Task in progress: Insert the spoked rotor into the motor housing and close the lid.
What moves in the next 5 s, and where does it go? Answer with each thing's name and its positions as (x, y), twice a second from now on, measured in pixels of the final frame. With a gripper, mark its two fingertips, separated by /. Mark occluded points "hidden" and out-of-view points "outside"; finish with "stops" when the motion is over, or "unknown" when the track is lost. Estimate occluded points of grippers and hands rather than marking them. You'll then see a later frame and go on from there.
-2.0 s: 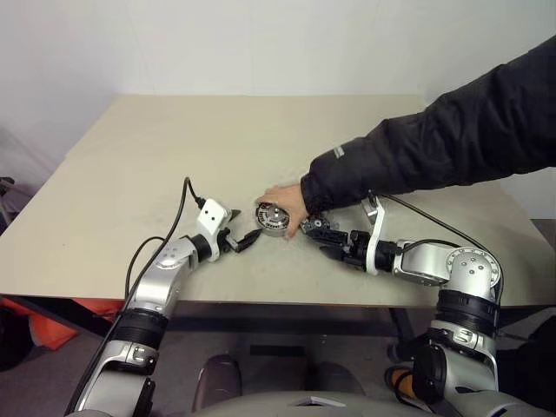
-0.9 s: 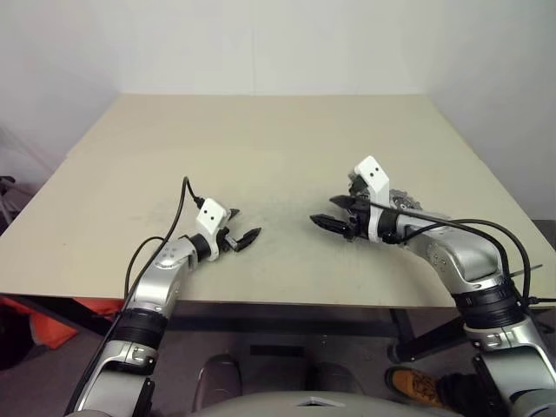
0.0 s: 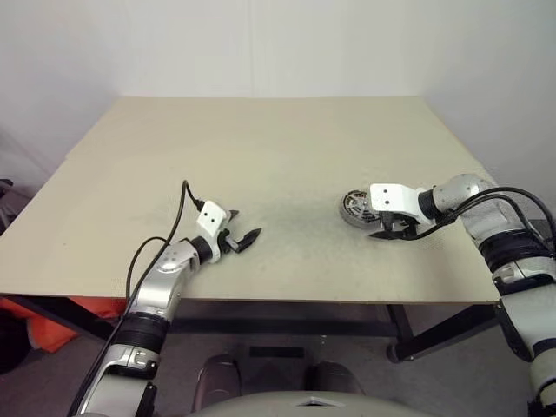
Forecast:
round motor housing with spoked rotor: (359, 209) (359, 209) (359, 209) (359, 209) (353, 207) (349, 203) (318, 190) (301, 199) (290, 206) (281, 214) (281, 215)
left gripper: (239, 211)/(261, 228) (238, 212)/(260, 229) (237, 212)/(259, 229) (236, 213)/(259, 230) (236, 214)/(259, 230) (236, 214)/(258, 231) (235, 215)/(257, 231) (232, 215)/(255, 231) (230, 215)/(252, 231) (228, 215)/(250, 230) (233, 216)/(255, 233)
right gripper: (368, 235)/(369, 195) (370, 238)/(370, 197) (371, 240)/(371, 198) (373, 235)/(372, 202) (365, 223)/(364, 202) (357, 218)/(358, 199) (324, 206)/(329, 188) (307, 214)/(312, 195) (299, 222)/(301, 203) (294, 229)/(294, 208) (311, 222)/(315, 217)

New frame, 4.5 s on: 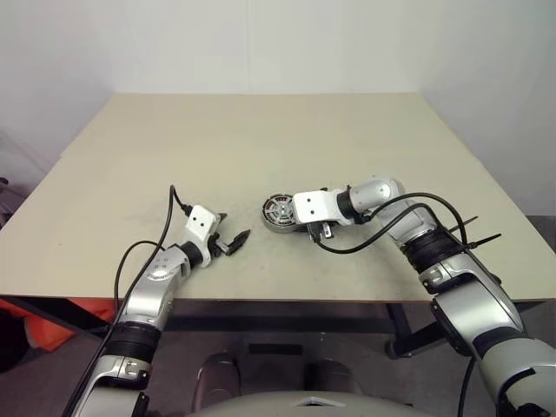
grey round lid: hidden hidden (320, 212) (320, 212) (318, 209) (318, 205) (288, 202) (279, 205) (279, 207) stops
left gripper: (228, 215)/(250, 230) (233, 216)/(255, 233) (238, 218)/(260, 235) (239, 218)/(261, 235) (238, 218)/(260, 235) (236, 219)/(259, 235) stops
right gripper: (294, 229)/(294, 208) (311, 222)/(315, 217) (329, 214)/(335, 226) (324, 214)/(333, 230) (315, 204)/(323, 218) (310, 188)/(317, 205) (288, 171)/(297, 190) (269, 186)/(289, 184) (262, 200)/(285, 187) (264, 202)/(285, 189) (268, 202)/(286, 189)

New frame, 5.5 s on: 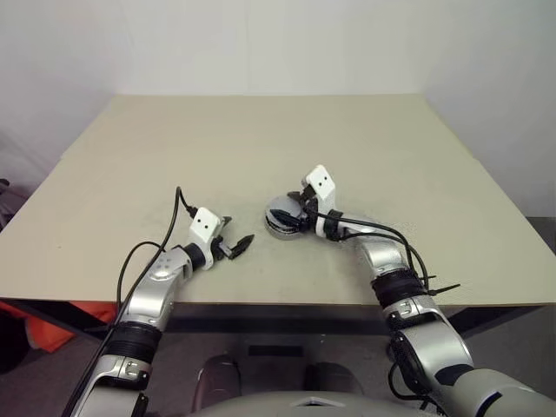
grey round lid: (286, 213) (286, 211) (289, 217) (291, 219) (291, 218) (290, 220) (290, 222) (288, 223) stops
left gripper: (232, 218)/(255, 235) (232, 218)/(255, 235) (232, 218)/(255, 235) (232, 218)/(255, 235) (232, 218)/(255, 235) (228, 206)/(252, 216) (231, 202)/(255, 207) (235, 202)/(259, 205) (233, 203)/(257, 207) stops
right gripper: (269, 210)/(287, 194) (269, 208)/(286, 191) (273, 217)/(288, 197) (275, 219)/(289, 199) (275, 218)/(289, 199) (274, 219)/(288, 201) (274, 222)/(287, 203) (272, 224)/(286, 204) stops

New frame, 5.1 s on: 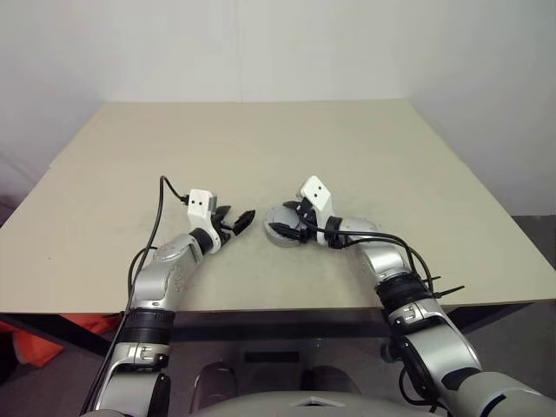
left gripper: (231, 206)/(255, 210) (230, 206)/(255, 210) (230, 207)/(255, 211) (230, 206)/(255, 211) (230, 206)/(255, 210) (229, 206)/(254, 210) (230, 205)/(254, 209) (231, 203)/(255, 207) (255, 213)/(270, 207) (268, 222)/(281, 215) (270, 221)/(283, 213)
right gripper: (268, 224)/(282, 204) (270, 224)/(284, 204) (272, 223)/(286, 203) (273, 222)/(287, 203) (274, 219)/(288, 201) (275, 220)/(289, 201) (275, 223)/(289, 203) (275, 224)/(288, 204) (275, 224)/(288, 204) (275, 224)/(288, 204) (279, 229)/(295, 205)

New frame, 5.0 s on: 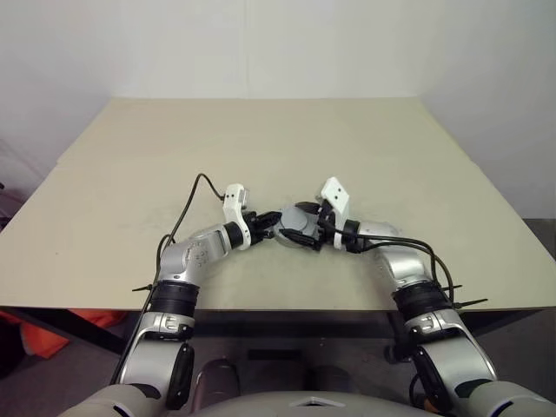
round motor housing with spoked rotor: (295, 228) (298, 228) (295, 228) (295, 217) (295, 205) (282, 189) (256, 186) (263, 183) (260, 184) (223, 189) (165, 199)
grey round lid: (295, 223) (298, 223) (295, 222) (295, 210) (295, 199) (282, 184) (256, 182) (263, 180) (260, 181) (223, 186) (164, 194)
left gripper: (270, 221)/(283, 213) (275, 222)/(288, 214) (272, 221)/(284, 211) (260, 212)/(270, 201) (249, 203)/(255, 190) (235, 188)/(240, 172) (242, 178)/(245, 156) (252, 176)/(256, 159) (248, 177)/(253, 160) (212, 184)/(212, 169) (144, 192)/(138, 175)
right gripper: (279, 229)/(295, 205) (324, 208)/(333, 215) (295, 216)/(308, 233) (291, 204)/(303, 221) (287, 192)/(297, 210) (272, 178)/(283, 196) (245, 177)/(256, 194) (252, 175)/(263, 191) (252, 168)/(265, 187) (260, 161)/(275, 182) (271, 166)/(285, 184)

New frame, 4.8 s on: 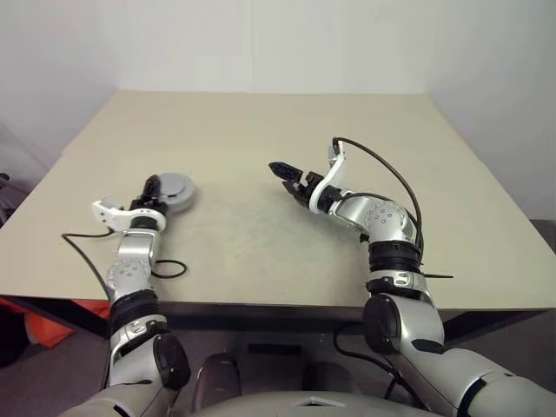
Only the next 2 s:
round motor housing with spoked rotor: (173, 195) (154, 205) (146, 208) stops
grey round lid: (172, 189) (153, 200) (145, 204) stops
left gripper: (161, 190)/(156, 175) (120, 195)/(111, 176) (113, 191)/(107, 175) (167, 185)/(174, 184) (220, 180)/(240, 192)
right gripper: (268, 164)/(282, 182) (276, 170)/(290, 187) (284, 171)/(299, 183) (291, 181)/(309, 179) (299, 190)/(319, 175)

